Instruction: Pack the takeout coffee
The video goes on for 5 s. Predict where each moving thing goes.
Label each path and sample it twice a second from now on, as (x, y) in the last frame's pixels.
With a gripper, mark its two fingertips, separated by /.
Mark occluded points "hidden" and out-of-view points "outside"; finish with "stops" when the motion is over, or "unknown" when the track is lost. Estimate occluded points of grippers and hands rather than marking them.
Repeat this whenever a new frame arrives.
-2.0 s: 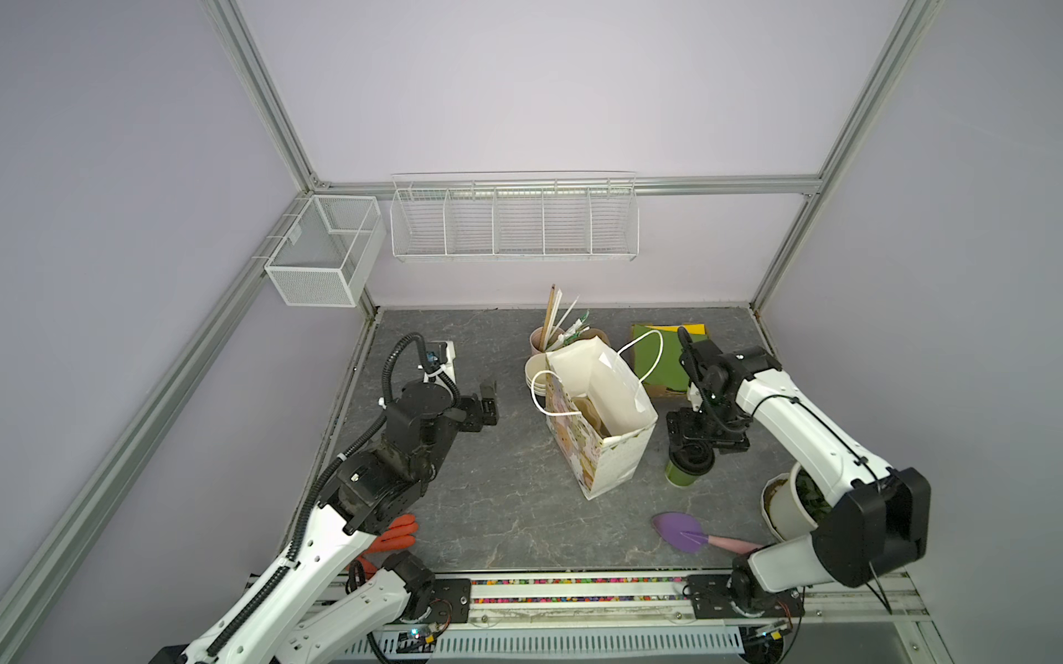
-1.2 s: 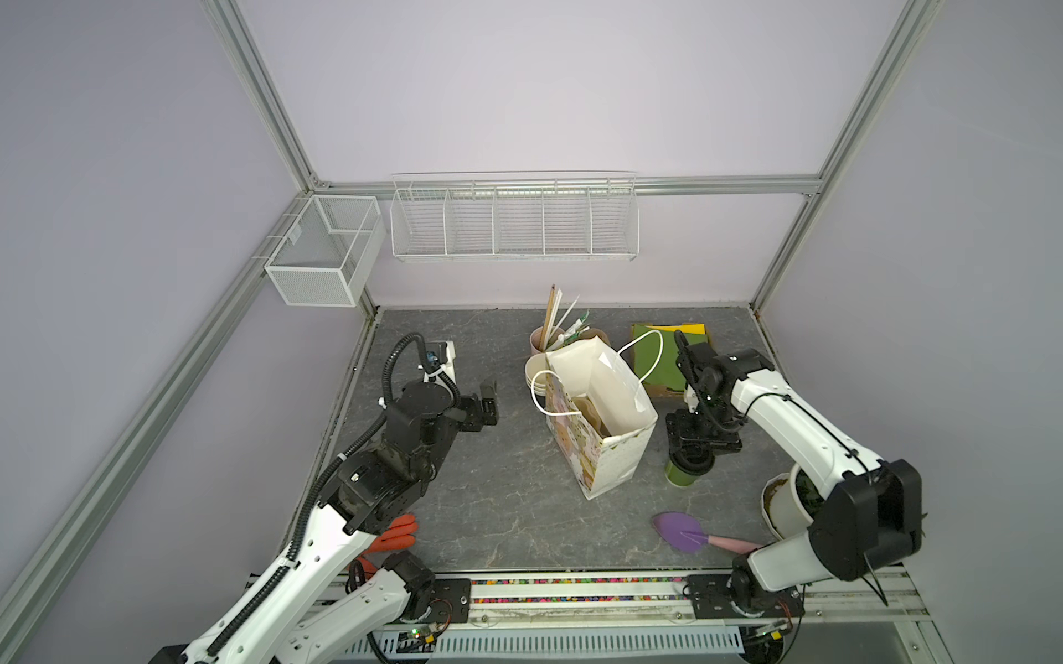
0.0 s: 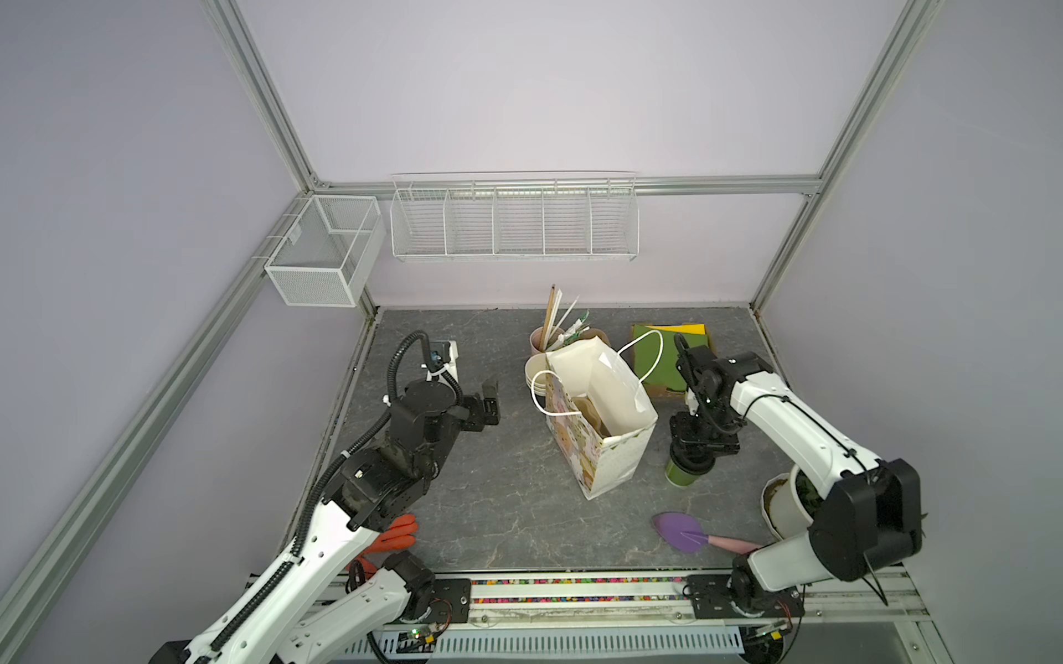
green coffee cup with black lid: (686, 465) (688, 463) (694, 449) (709, 406) (703, 372) (648, 358) (629, 374) (612, 391) (602, 407) (605, 416) hidden
robot's right gripper: (677, 453)/(712, 454) (678, 451)/(713, 453) (685, 440)/(721, 441) (706, 400)/(746, 402) (728, 378)/(765, 380) (661, 366)/(694, 360) (617, 380)/(653, 370) (595, 387)/(629, 376) (595, 406)/(627, 396) (598, 415)/(630, 405) (599, 426)/(631, 414)

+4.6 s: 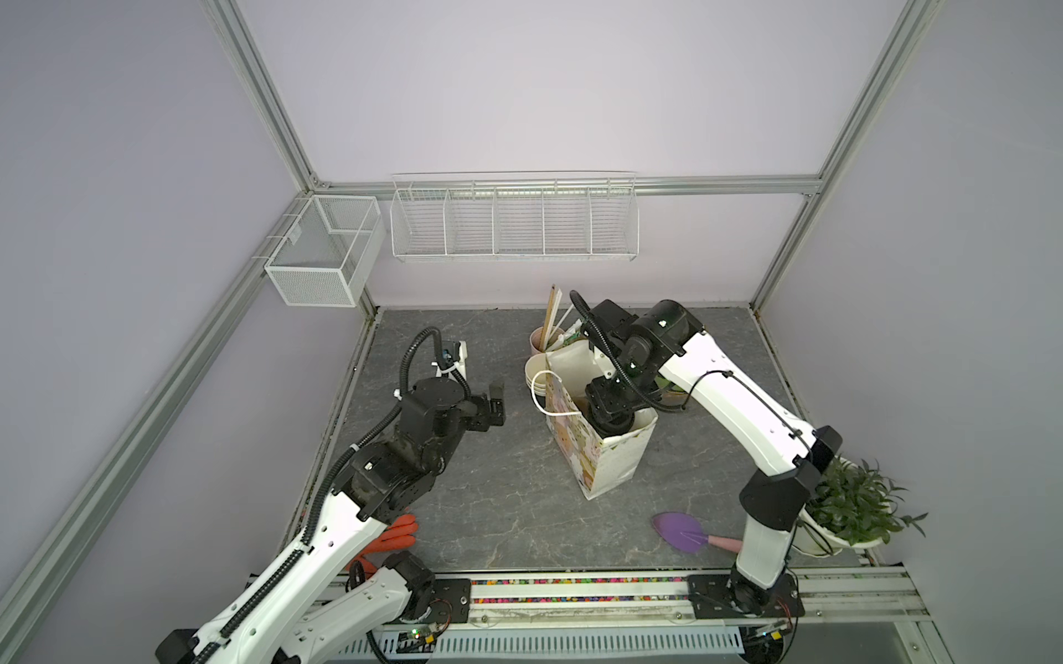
white paper bag: (598, 418) (599, 419) (600, 420) (604, 427) (607, 433) stops
robot's right gripper: (598, 418)/(630, 407) (600, 427)/(631, 416) (603, 433)/(634, 422) (608, 438)/(639, 426) (612, 446)/(643, 434) (614, 451)/(645, 439) (613, 454)/(644, 442) (612, 458)/(643, 446) (611, 461)/(641, 449) stops

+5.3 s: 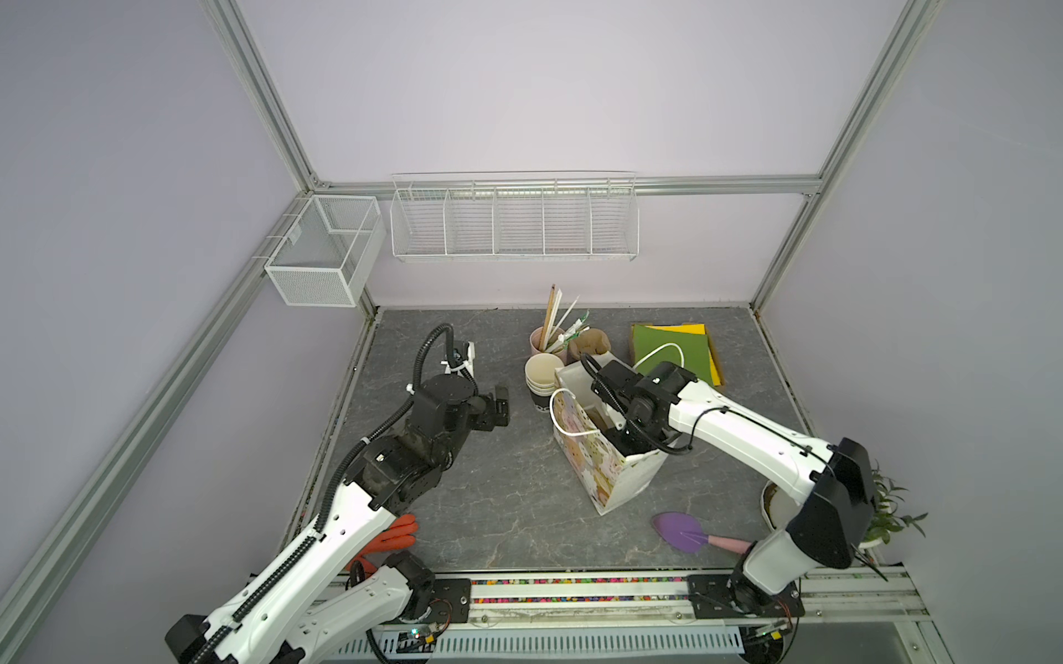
robot's left gripper: (456, 379)/(506, 383) (456, 379)/(507, 383) (456, 379)/(507, 383) (457, 380)/(507, 384) (458, 380)/(508, 384) (459, 381)/(509, 385) (459, 381)/(509, 386) (460, 381)/(510, 386) (459, 379)/(508, 378) (504, 337)/(543, 330) (522, 314)/(551, 308)
robot's right gripper: (611, 467)/(640, 457) (610, 470)/(638, 460) (609, 469)/(638, 459) (604, 462)/(641, 448) (601, 452)/(639, 436) (601, 443)/(638, 428) (599, 430)/(637, 415) (600, 415)/(638, 400) (621, 392)/(659, 375) (639, 401)/(676, 384) (645, 410)/(681, 391)

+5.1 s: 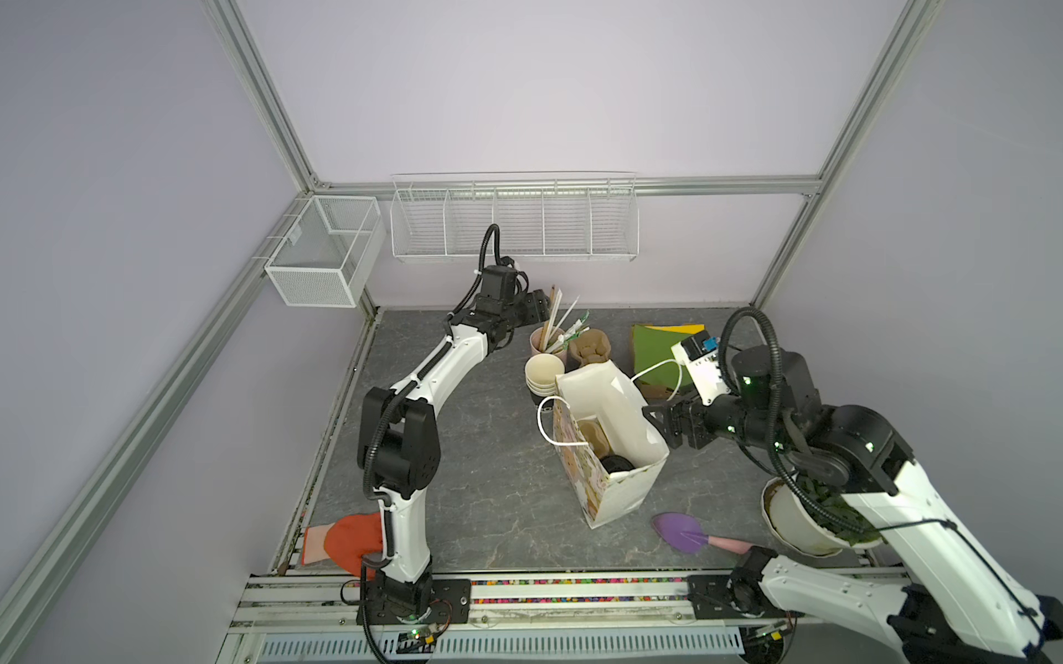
brown wrapped straw: (548, 322) (548, 322) (548, 322) (548, 322) (548, 322) (546, 322) (546, 322) (546, 322) (546, 321) (546, 318) (548, 298)
robot's left gripper: (525, 308)/(552, 302) (541, 308)/(564, 303) (539, 299)/(561, 294) (539, 302)/(559, 296) (542, 303)/(559, 298) (543, 302)/(555, 298) (546, 300)/(554, 298) (546, 300)/(552, 298) (543, 301)/(548, 300) (542, 296)/(545, 296) (538, 278)/(539, 278)
robot's right gripper: (643, 410)/(679, 391) (635, 405)/(670, 386) (631, 406)/(664, 387) (628, 407)/(662, 388) (627, 408)/(660, 389) (625, 409)/(658, 390) (625, 409)/(658, 390) (624, 408)/(657, 389) (623, 408)/(655, 389) stops

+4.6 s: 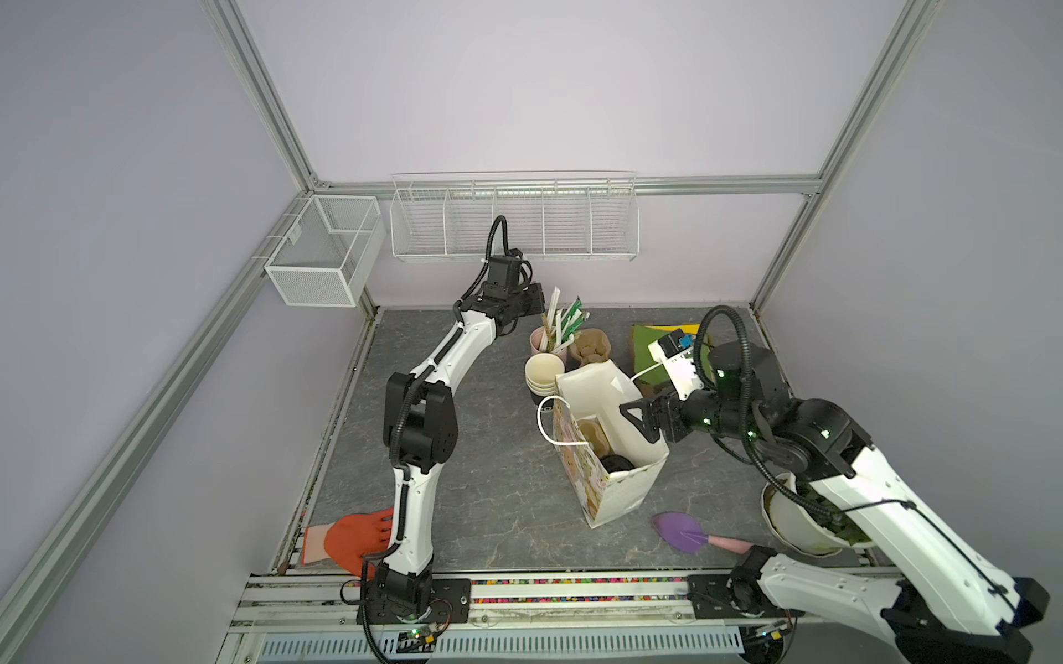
brown wrapped straw: (546, 317) (548, 293) (550, 268) (551, 244) (589, 351) (598, 417) hidden hidden hidden hidden hidden
robot's left gripper: (541, 296)/(544, 296) (536, 266)/(537, 266) (526, 242)/(528, 242) (542, 210)/(545, 211) (592, 316)/(594, 317) (601, 365)/(603, 366) (596, 353)/(620, 368) (540, 304)/(584, 322) (483, 349)/(527, 359) (474, 356)/(519, 364) (475, 355)/(520, 363)
robot's right gripper: (621, 409)/(652, 390) (616, 409)/(648, 391) (615, 406)/(647, 388) (646, 376)/(683, 367) (692, 351)/(732, 357) (682, 365)/(718, 366) (681, 367)/(716, 368) (693, 349)/(732, 361) (683, 342)/(717, 361) (663, 352)/(695, 367) (664, 359)/(687, 368)

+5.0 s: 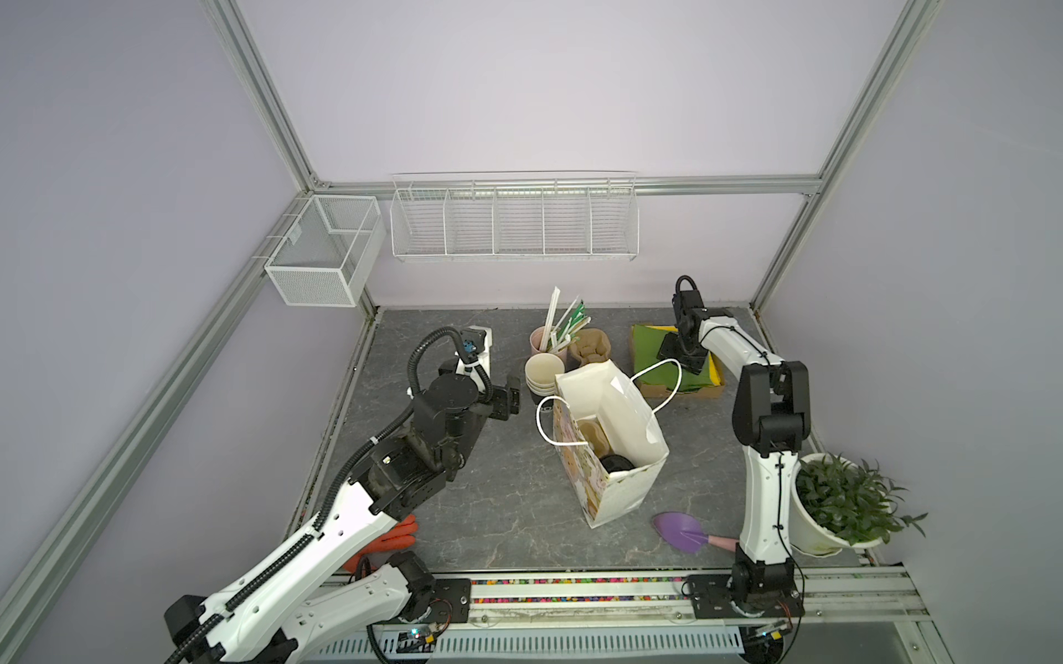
robot's right gripper: (664, 359)/(687, 368) (666, 360)/(681, 366) (668, 361)/(676, 364) (673, 352)/(675, 353) (671, 347)/(682, 352) (702, 340)/(724, 352) (698, 362)/(719, 373) (692, 365)/(711, 377) (690, 367)/(702, 376) (687, 365)/(694, 370) (685, 359)/(692, 364)

